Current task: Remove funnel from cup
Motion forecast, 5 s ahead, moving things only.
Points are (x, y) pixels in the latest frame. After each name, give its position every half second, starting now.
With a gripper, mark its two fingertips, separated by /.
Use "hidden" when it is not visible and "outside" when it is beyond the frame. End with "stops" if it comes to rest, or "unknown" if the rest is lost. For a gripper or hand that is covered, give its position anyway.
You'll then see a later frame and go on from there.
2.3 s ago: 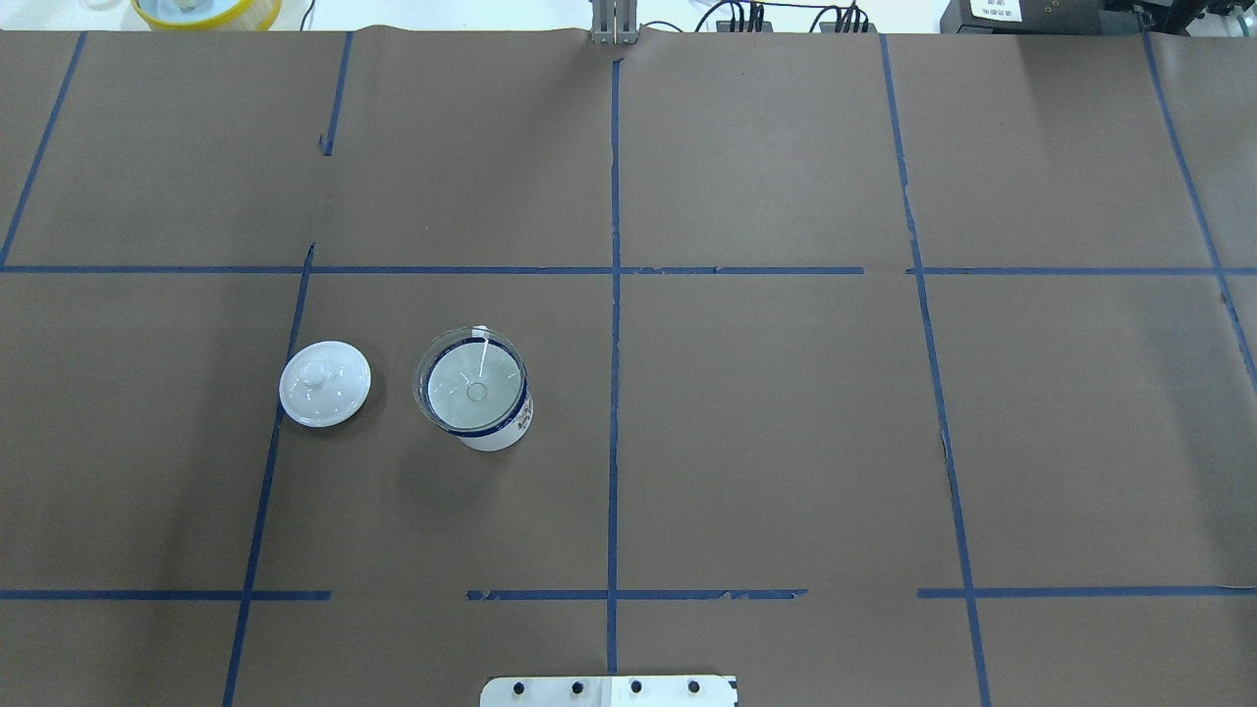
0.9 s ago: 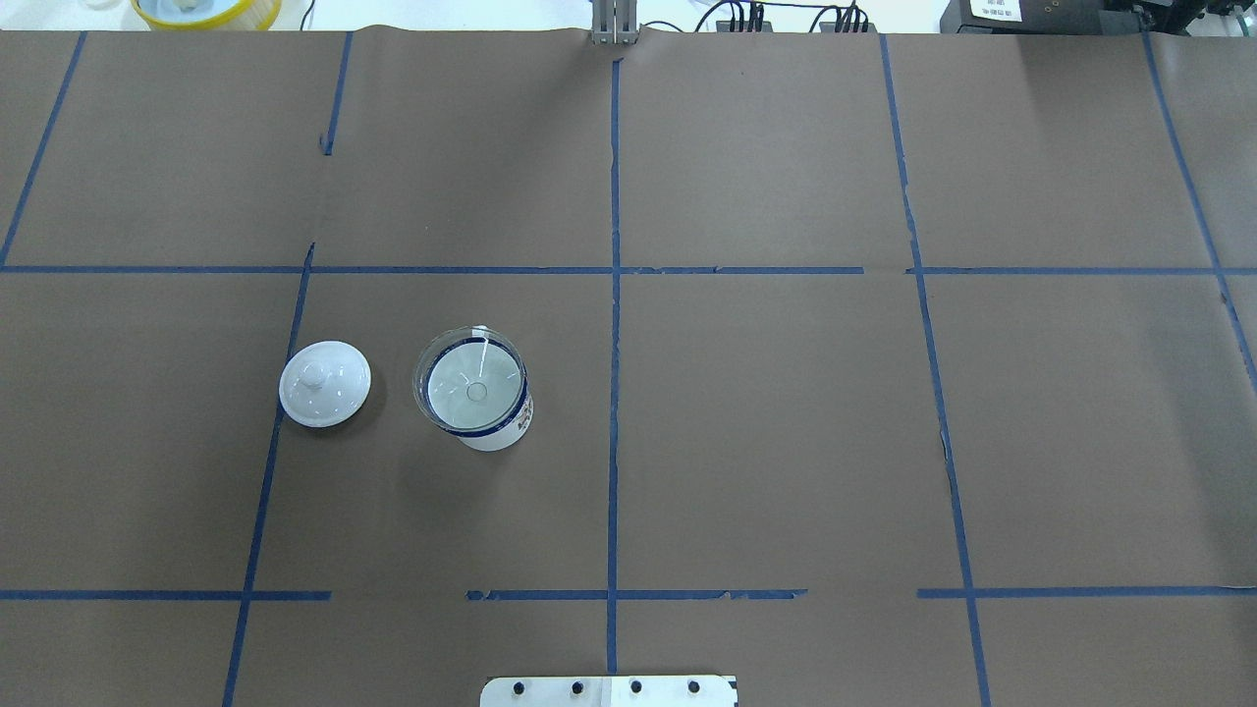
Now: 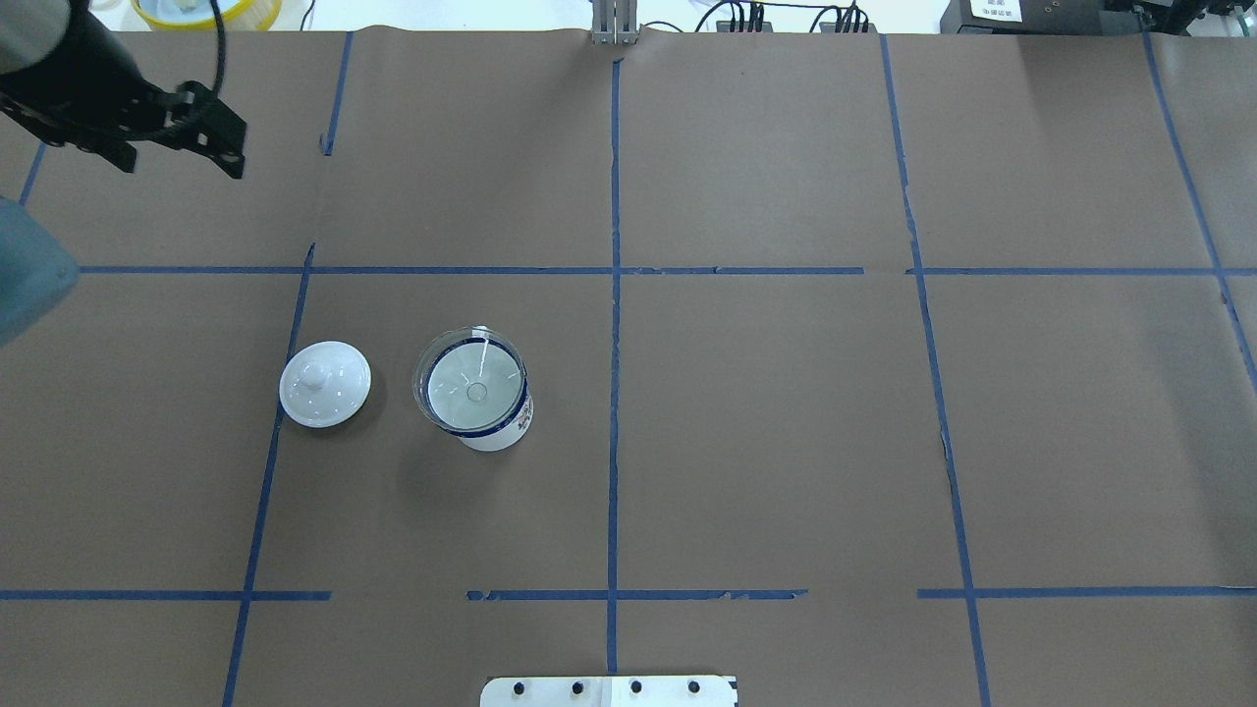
clear glass funnel: (471, 383) (471, 383) (471, 383) (471, 383) (471, 383) (471, 383) (469, 388) (466, 392) (441, 372) (395, 297) (397, 200)
robot's left gripper: (147, 169)/(247, 175) (289, 255)/(384, 260) (414, 337)/(503, 331) (474, 371)/(549, 365) (485, 385)/(544, 380) (492, 389)/(537, 386) (502, 391)/(533, 389) (520, 387)/(524, 387) (509, 379)/(513, 379) (435, 286)/(440, 285) (450, 162)/(454, 160)

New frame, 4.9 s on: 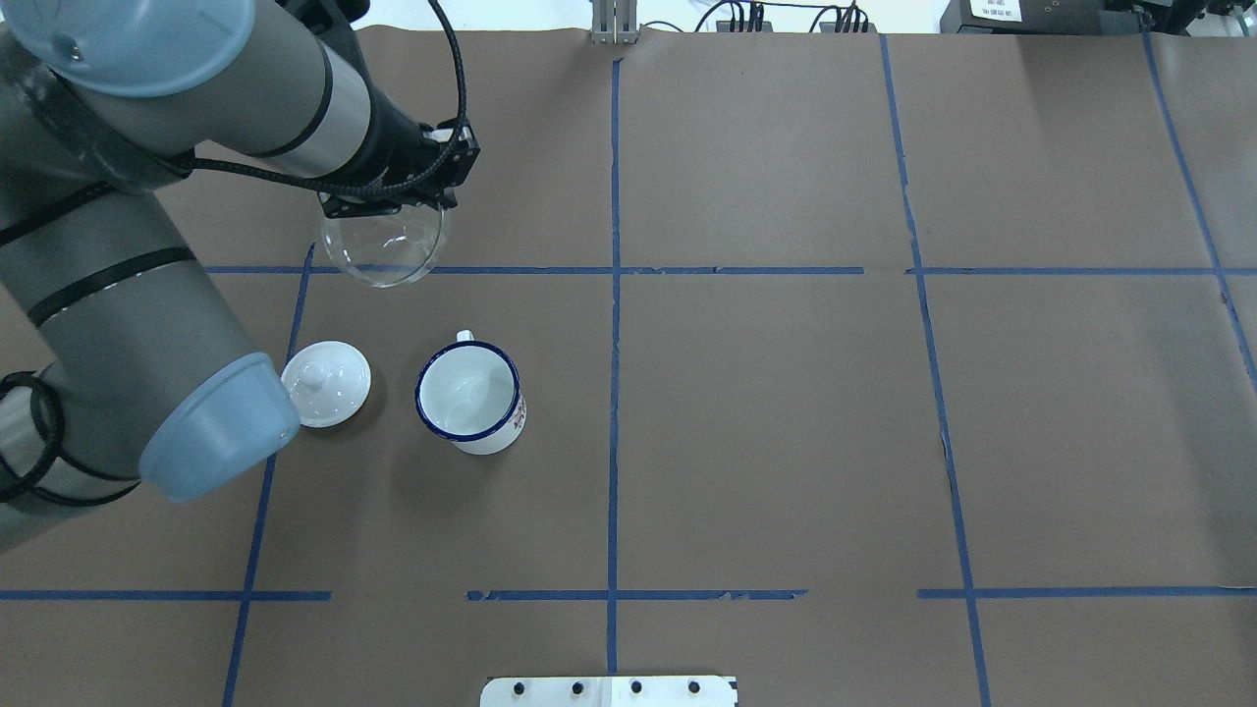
clear glass funnel: (387, 230) (400, 172) (405, 134) (401, 135) (407, 173) stops
robot's left gripper: (444, 198)/(448, 197) (451, 117)/(453, 114) (422, 85)/(423, 81) (406, 89)/(407, 86) (409, 128)/(409, 125) (411, 143)/(412, 138) (405, 172)/(426, 122) (361, 241)/(405, 193) (325, 300)/(392, 272) (300, 324)/(375, 315) (287, 332)/(363, 327)

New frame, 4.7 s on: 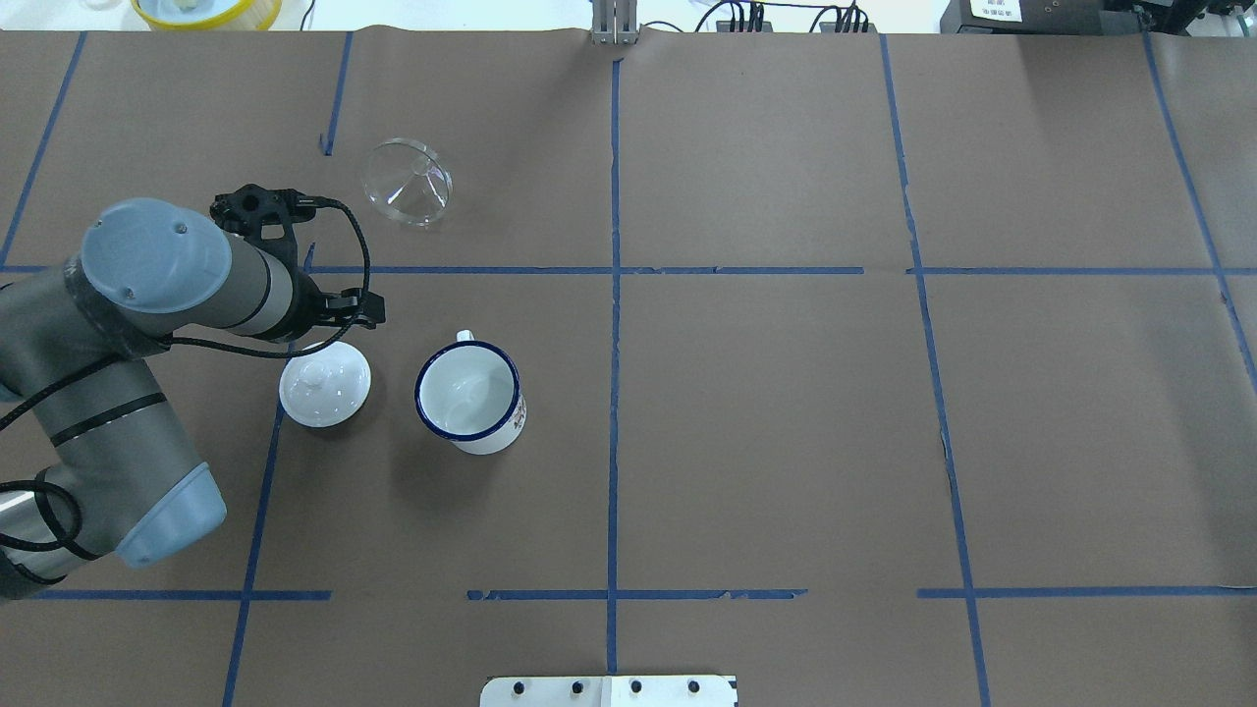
white lid with knob: (324, 383) (324, 383) (324, 383) (324, 383) (324, 383) (327, 388) (313, 373) (348, 339) (420, 340) (459, 366) (466, 378)
robot's left gripper: (294, 327)/(370, 320) (279, 339)/(355, 335) (272, 354)/(345, 351) (282, 365)/(345, 362) (289, 366)/(341, 364) (304, 372)/(332, 371) (294, 366)/(324, 365) (297, 296)/(332, 294) (400, 320)/(434, 314) (442, 350)/(474, 343) (443, 355)/(474, 350)

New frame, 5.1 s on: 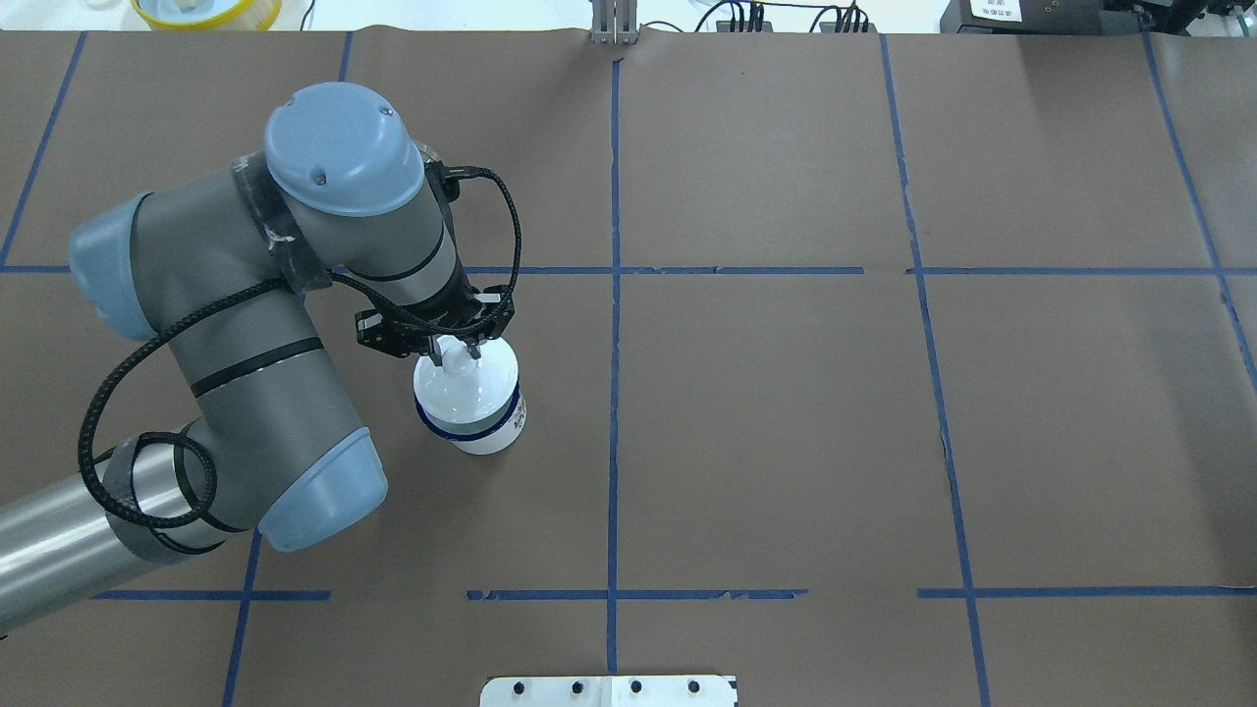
robot's left gripper: (442, 356)/(474, 350) (441, 361)/(473, 355) (443, 370)/(475, 364) (442, 372)/(476, 365) (412, 370)/(498, 355) (416, 369)/(504, 354) (464, 356)/(547, 336) (487, 357)/(566, 335) (498, 364)/(576, 342) (502, 372)/(579, 350) (498, 360)/(577, 338)

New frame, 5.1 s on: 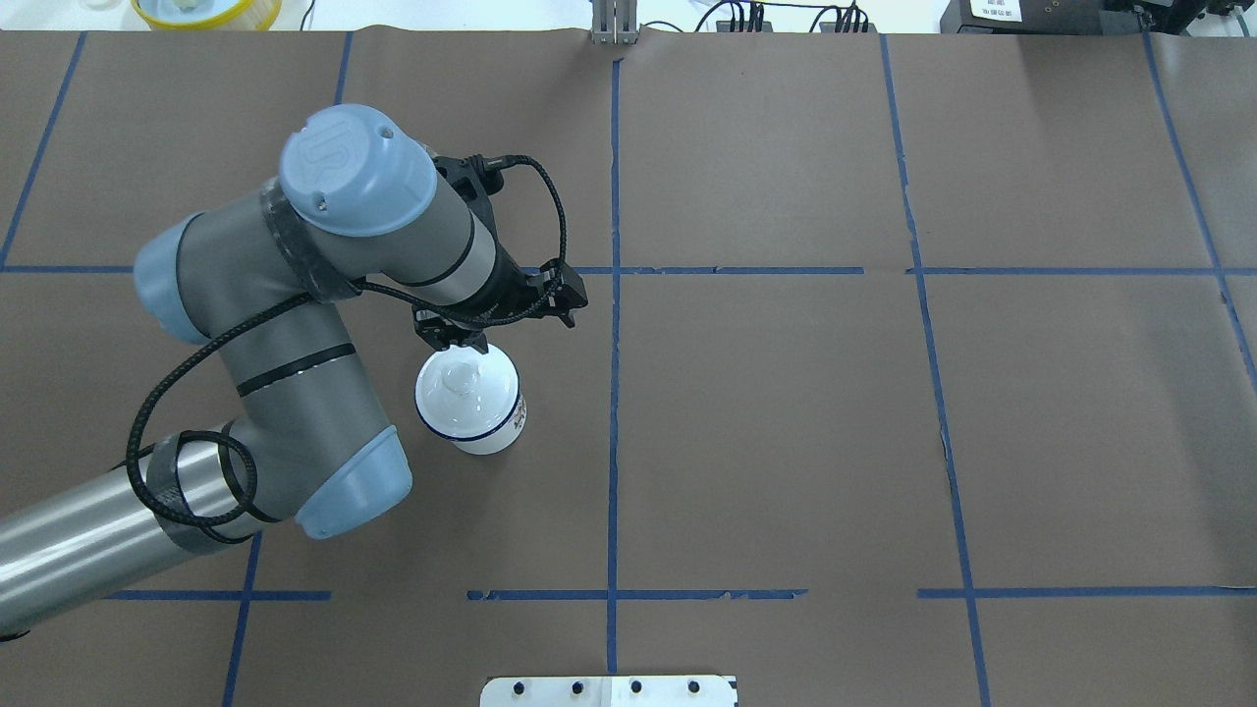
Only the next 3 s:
robot's left gripper: (485, 340)/(564, 317) (340, 230)/(429, 220) (62, 130)/(151, 151) outside outside outside outside

